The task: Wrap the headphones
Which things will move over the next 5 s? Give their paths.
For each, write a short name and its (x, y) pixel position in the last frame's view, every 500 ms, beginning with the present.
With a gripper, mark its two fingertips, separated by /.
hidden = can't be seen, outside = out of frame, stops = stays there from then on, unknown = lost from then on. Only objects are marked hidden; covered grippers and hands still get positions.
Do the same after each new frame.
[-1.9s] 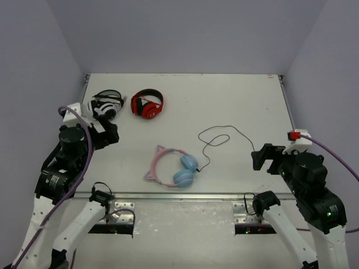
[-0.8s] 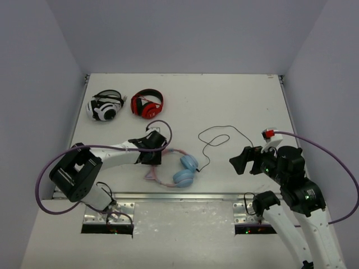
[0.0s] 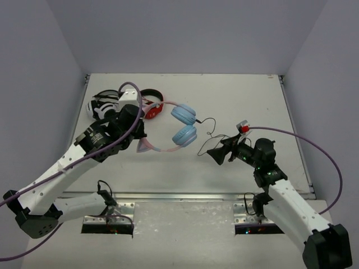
pink and blue cat-ear headphones: (170, 127) (165, 122) (164, 134) (181, 159) (190, 165) (190, 162) (191, 154) (186, 119) (170, 82) (159, 76) (172, 109)
black headphone cable: (219, 138) (215, 138) (217, 141) (220, 150) (215, 156) (211, 155) (212, 146) (192, 117) (176, 101) (168, 103) (179, 120)
robot's left gripper: (141, 125)/(141, 125) (133, 120)/(134, 120) (128, 118)/(129, 118) (165, 145)/(166, 145) (175, 152)/(175, 153) (173, 146)/(174, 146) (173, 132)/(174, 133) (157, 105)/(159, 106) (133, 77)/(135, 77) (125, 78)/(126, 78) (142, 108)/(143, 108)
robot's right gripper: (207, 150)/(219, 141) (201, 135)/(205, 130) (212, 127)/(212, 127) (217, 115)/(217, 115) (196, 131)/(196, 131) (192, 130)/(192, 130) (181, 130)/(182, 129) (168, 130)/(168, 129) (167, 140)/(167, 140) (170, 153)/(170, 153) (184, 121)/(184, 121)

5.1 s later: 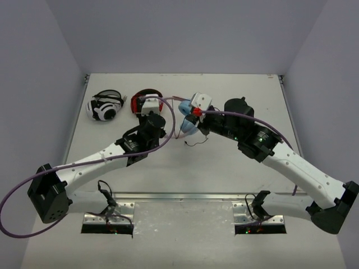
pink and blue cat-ear headphones: (177, 118) (188, 149) (189, 146) (190, 142) (190, 138) (184, 110) (170, 88) (163, 66) (164, 87) (183, 114) (189, 127)
black headphone cable: (183, 124) (197, 137) (198, 133) (198, 130) (194, 130) (184, 106) (169, 88) (164, 78) (165, 92) (184, 113) (191, 123)
robot's left gripper: (150, 114)/(151, 114) (163, 138)/(164, 138) (164, 139)/(165, 139) (165, 133)/(166, 134) (161, 123)/(163, 124) (150, 97)/(151, 97) (129, 83)/(130, 83) (127, 61)/(128, 61) (136, 87)/(137, 87) (168, 112)/(169, 113) (169, 112)/(170, 112)
robot's right gripper: (187, 117)/(187, 117) (204, 104)/(205, 102) (204, 98)/(204, 98) (197, 95)/(197, 95) (191, 108)/(193, 106) (174, 111)/(175, 110) (163, 120)/(163, 120) (167, 138)/(167, 138) (175, 124)/(175, 124) (192, 107)/(192, 107) (198, 103)/(198, 103)

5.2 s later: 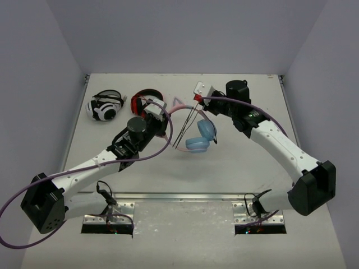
pink and blue cat-ear headphones: (188, 128) (188, 132) (188, 130) (186, 130) (178, 143) (168, 152) (154, 152) (147, 152) stops
black headphone cable: (191, 124) (190, 128) (190, 126) (188, 126) (182, 140) (173, 150) (158, 150) (150, 149) stops
robot's left gripper: (169, 113)/(170, 114) (170, 115)/(171, 116) (172, 113)/(173, 113) (175, 106)/(175, 107) (177, 120)/(177, 120) (174, 130)/(174, 131) (159, 135)/(159, 136) (154, 132)/(154, 133) (150, 135)/(150, 136) (151, 119)/(153, 134) (132, 95)/(149, 103)
robot's right gripper: (202, 101)/(203, 99) (201, 105)/(205, 98) (209, 97)/(215, 91) (226, 96)/(237, 97) (201, 107)/(211, 105) (199, 132)/(209, 130) (205, 142)/(215, 138) (203, 145)/(212, 140) (202, 146)/(211, 141) (202, 146)/(211, 141) (210, 141)/(227, 135)

